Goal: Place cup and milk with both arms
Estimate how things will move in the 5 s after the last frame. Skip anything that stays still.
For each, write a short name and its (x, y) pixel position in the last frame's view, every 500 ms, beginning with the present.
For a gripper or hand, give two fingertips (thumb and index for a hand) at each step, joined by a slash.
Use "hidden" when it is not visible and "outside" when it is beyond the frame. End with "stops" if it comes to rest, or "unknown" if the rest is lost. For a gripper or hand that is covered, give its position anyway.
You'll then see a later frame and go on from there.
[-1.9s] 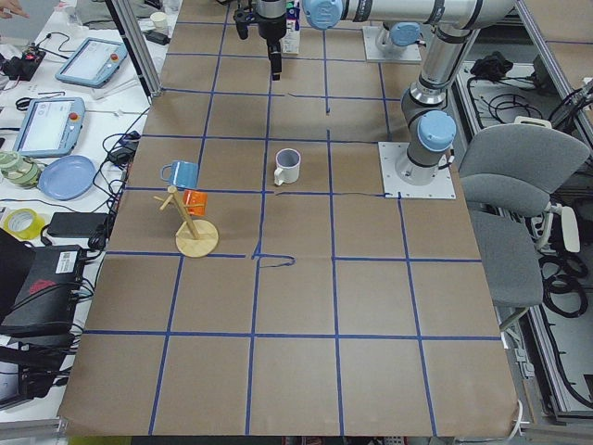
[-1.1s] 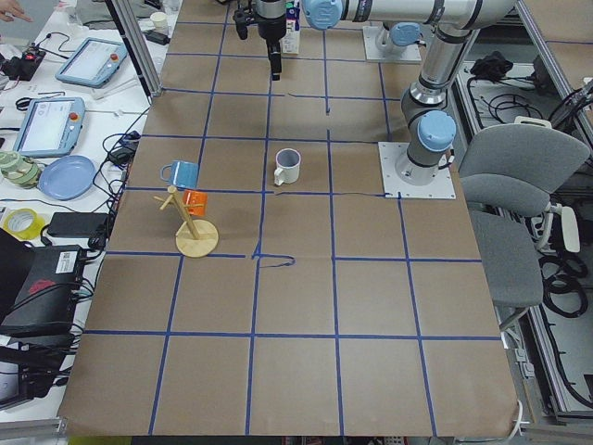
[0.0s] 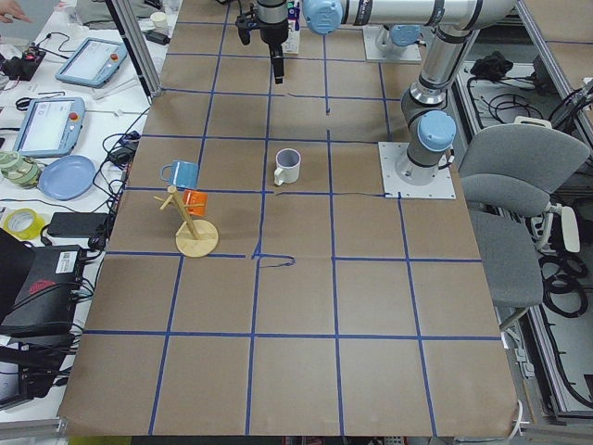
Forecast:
white mug: (287, 166) (287, 166) (287, 166) (287, 166) (287, 166) (287, 166) (280, 163) (272, 157) (248, 124) (247, 109) (248, 95)
human hand: (12, 21)/(31, 22) outside outside outside outside (36, 40)/(50, 42) (36, 24)/(51, 27) (36, 11)/(51, 15) (41, 23)/(56, 25) (42, 26)/(57, 26) (42, 29)/(57, 26)
robot's left gripper: (279, 84)/(276, 64) (279, 84)/(275, 65) (281, 111)/(275, 93) (288, 161)/(280, 142) (298, 176)/(289, 157) (298, 180)/(289, 162) (294, 175)/(291, 169) (279, 161)/(278, 160) (254, 124)/(254, 124) (251, 101)/(251, 101) (255, 92)/(254, 91)

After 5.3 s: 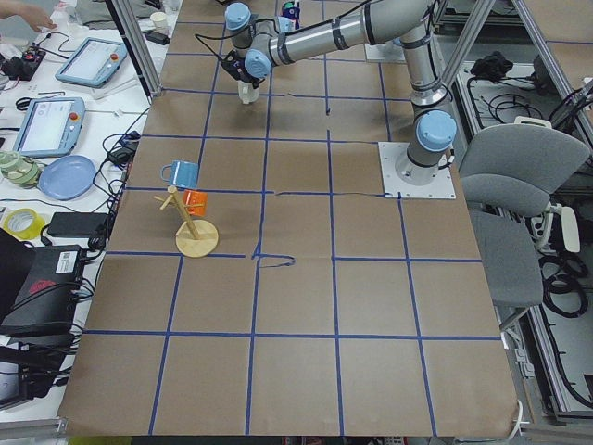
blue and white milk carton: (290, 29) (290, 29) (290, 29) (290, 29) (290, 29) (290, 29) (290, 29) (286, 28) (281, 28) (275, 29) (265, 40)
human hand: (42, 31)/(57, 27) (41, 30)/(55, 27) (37, 33)/(49, 29) (32, 40)/(40, 32) (24, 44)/(33, 39) (20, 46)/(30, 42) (20, 45)/(31, 42) (23, 44)/(33, 40) (26, 44)/(36, 39) stops
robot's left gripper: (256, 88)/(256, 87) (261, 85)/(260, 84) (264, 83)/(262, 81) (260, 82)/(250, 72) (242, 79)/(234, 64) (240, 79)/(237, 59) (246, 87)/(242, 66) (252, 89)/(248, 68) (253, 87)/(249, 67) (254, 88)/(252, 68) (255, 89)/(255, 69)
robot's right gripper: outside outside outside outside outside (287, 9)/outside (295, 21)/(293, 9) (293, 18)/(292, 13) (284, 11)/(284, 6) (281, 19)/(281, 14) (271, 26)/(271, 21)

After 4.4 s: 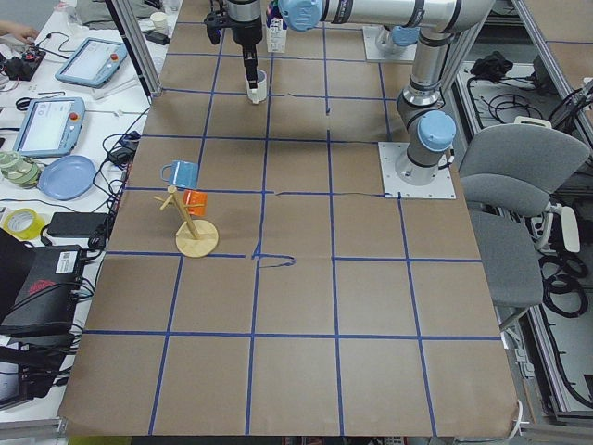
blue and white milk carton: (276, 28) (267, 39) (257, 50) (259, 56) stops
human hand: (29, 44)/(38, 37) (29, 43)/(37, 38) (29, 42)/(36, 39) (29, 41)/(37, 38) (29, 41)/(37, 38) (28, 42)/(37, 38) (24, 45)/(35, 41) (21, 51)/(31, 46) (17, 56)/(26, 50) stops
robot's left gripper: (254, 88)/(252, 68) (255, 89)/(255, 69) (258, 91)/(259, 71) (260, 92)/(261, 72) (260, 92)/(261, 72) (260, 90)/(261, 70) (264, 80)/(265, 61) (270, 72)/(272, 52) stops
robot's right gripper: (281, 17)/(281, 13) (274, 26)/(274, 21) (259, 39)/(259, 34) (259, 46)/(260, 41) (260, 47)/(261, 37) (264, 13)/outside outside outside stops

